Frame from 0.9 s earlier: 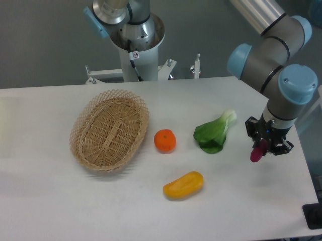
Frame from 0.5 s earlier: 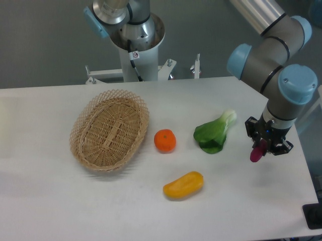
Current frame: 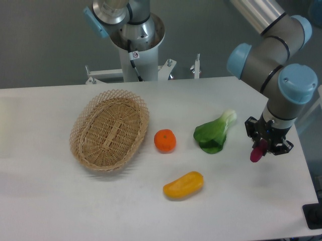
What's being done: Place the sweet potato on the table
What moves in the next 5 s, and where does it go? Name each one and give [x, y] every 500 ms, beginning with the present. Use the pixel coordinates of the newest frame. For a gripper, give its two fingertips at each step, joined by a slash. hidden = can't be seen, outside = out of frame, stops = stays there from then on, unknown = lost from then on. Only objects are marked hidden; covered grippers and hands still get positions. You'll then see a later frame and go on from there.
purple sweet potato: [262, 148] [255, 151] [236, 161] [212, 174] [177, 188] [142, 196] [115, 195] [98, 193] [95, 192] stops
gripper: [263, 152]/[257, 148] [256, 154]/[251, 150] [240, 163]/[234, 159] [214, 175]/[208, 171] [180, 190]/[175, 186] [139, 201]/[134, 197] [112, 198]/[107, 193] [103, 200]/[92, 187] [104, 202]/[88, 182] [105, 205]/[87, 184] [148, 204]/[126, 185]

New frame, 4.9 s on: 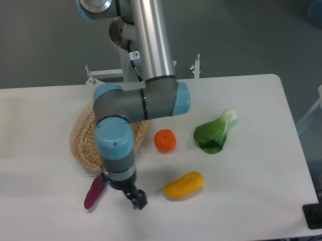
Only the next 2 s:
gripper: [136, 205]/[116, 186] [186, 197]/[162, 179] [226, 186]/[202, 167] [250, 176]/[226, 157] [262, 169]/[238, 150]

